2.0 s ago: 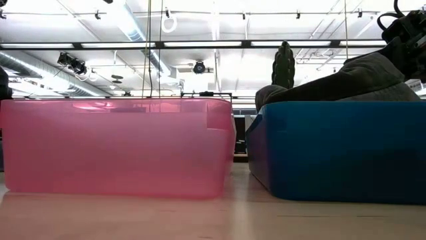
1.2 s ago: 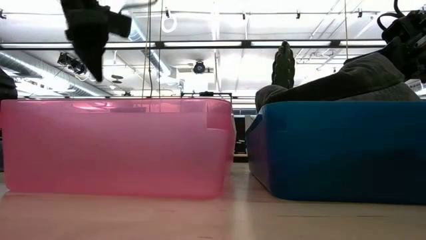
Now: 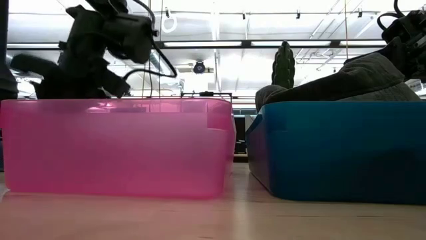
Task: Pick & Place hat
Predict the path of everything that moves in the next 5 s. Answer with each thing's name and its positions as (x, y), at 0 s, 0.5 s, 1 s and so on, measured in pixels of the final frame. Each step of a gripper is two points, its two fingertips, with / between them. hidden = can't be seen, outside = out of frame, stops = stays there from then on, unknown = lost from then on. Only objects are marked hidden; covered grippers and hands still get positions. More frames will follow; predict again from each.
blue baseball cap: hidden hidden (83, 95) (134, 74) (148, 105) (152, 120) (140, 134) (130, 149) (128, 155) stops
translucent pink plastic bin: (117, 147) (117, 147) (117, 147) (117, 147) (117, 147) (117, 147) (111, 147) (107, 147) stops
robot's left gripper: (66, 136)/(52, 136) (53, 138)/(52, 138) (91, 89)/(91, 89) (155, 29)/(155, 29) (165, 79)/(165, 79) (167, 93)/(168, 93) (159, 106)/(160, 106) (155, 112)/(159, 106) (169, 87)/(171, 74) (171, 79)/(172, 73) (184, 93)/(195, 90)

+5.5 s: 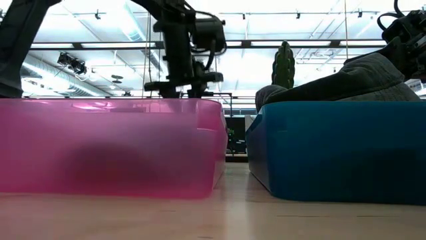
blue baseball cap: (128, 155) (128, 155) (128, 155) (128, 155) (128, 155) (128, 155) (128, 155) (131, 156) (134, 157) (137, 158) (145, 159)
crumpled dark blue hat: hidden hidden hidden hidden (196, 103) (191, 73) (173, 47) (165, 62) (157, 76) (148, 91) (149, 103)
translucent pink plastic bin: (107, 147) (107, 147) (107, 147) (107, 147) (107, 147) (107, 147) (107, 147) (109, 148) (112, 148) (114, 148) (120, 148)
robot's left gripper: (183, 120)/(197, 119) (179, 139)/(193, 139) (180, 150)/(185, 150) (175, 133)/(175, 133) (192, 88)/(192, 88) (197, 67)/(197, 67) (192, 43)/(192, 43) (189, 30)/(188, 30) (177, 79)/(176, 79) (190, 88)/(189, 88) (175, 113)/(162, 113)

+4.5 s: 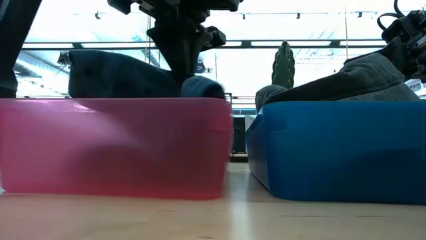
crumpled dark blue hat: (148, 91) (149, 103) stops
robot's left gripper: (190, 88)/(189, 88) (175, 113)/(162, 113) (178, 95)/(165, 91) (225, 76)/(223, 68) (245, 60)/(241, 44) (190, 71)/(185, 56) (138, 54)/(128, 37) (117, 49)/(104, 32) (116, 46)/(100, 29) (109, 58)/(88, 44) (110, 58)/(90, 42)

